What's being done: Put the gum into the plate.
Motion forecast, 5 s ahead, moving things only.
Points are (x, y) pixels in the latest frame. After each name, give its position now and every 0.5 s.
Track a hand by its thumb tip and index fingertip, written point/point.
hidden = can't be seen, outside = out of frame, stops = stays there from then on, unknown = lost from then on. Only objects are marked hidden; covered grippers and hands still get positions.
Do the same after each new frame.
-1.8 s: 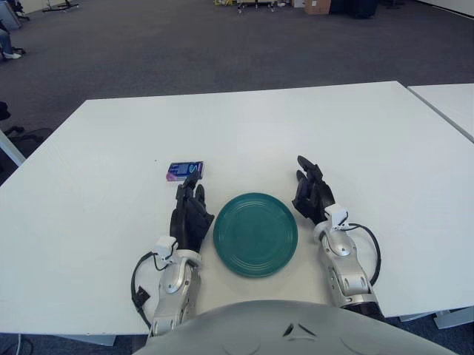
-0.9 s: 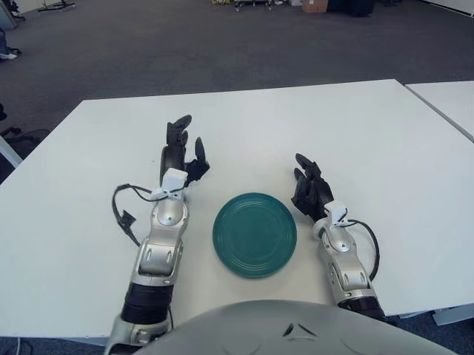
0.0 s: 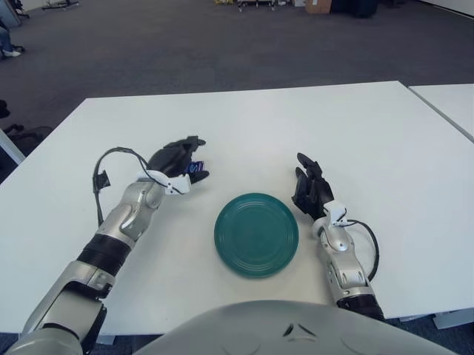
blue gum pack: (185, 171) (185, 171) (186, 169) (185, 166) (185, 166) (184, 164) (183, 164) (184, 166) (200, 170) (217, 174) (233, 181)
left robot hand: (208, 173)/(204, 142) (204, 185)/(201, 157) (201, 179)/(195, 154) (201, 175)/(191, 152) (198, 175)/(192, 153) (194, 175)/(193, 155) (190, 177)/(194, 158) (189, 178)/(195, 158) (203, 181)/(213, 161) (217, 184)/(232, 164) (232, 191)/(250, 172)

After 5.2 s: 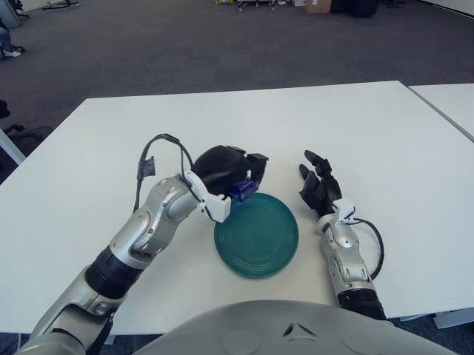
blue gum pack: (238, 190) (258, 221) (260, 229) (259, 232) (259, 235) stops
left robot hand: (237, 199)/(258, 180) (254, 231)/(281, 212) (257, 240)/(282, 221) (258, 243)/(282, 225) (257, 247)/(281, 229) (249, 262)/(282, 232) (242, 263)/(279, 219) (238, 239)/(267, 183) (225, 194)/(220, 149) (200, 191)/(188, 165) (194, 191)/(183, 167)

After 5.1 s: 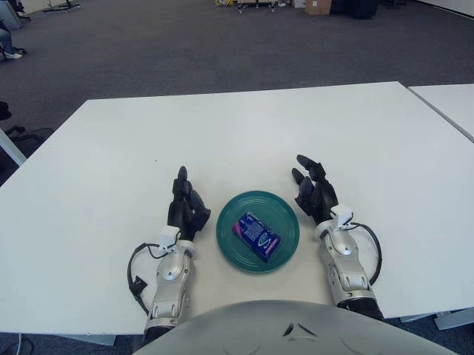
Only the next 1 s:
left robot hand: (193, 191)/(183, 166) (200, 195)/(191, 168) (199, 200)/(195, 169)

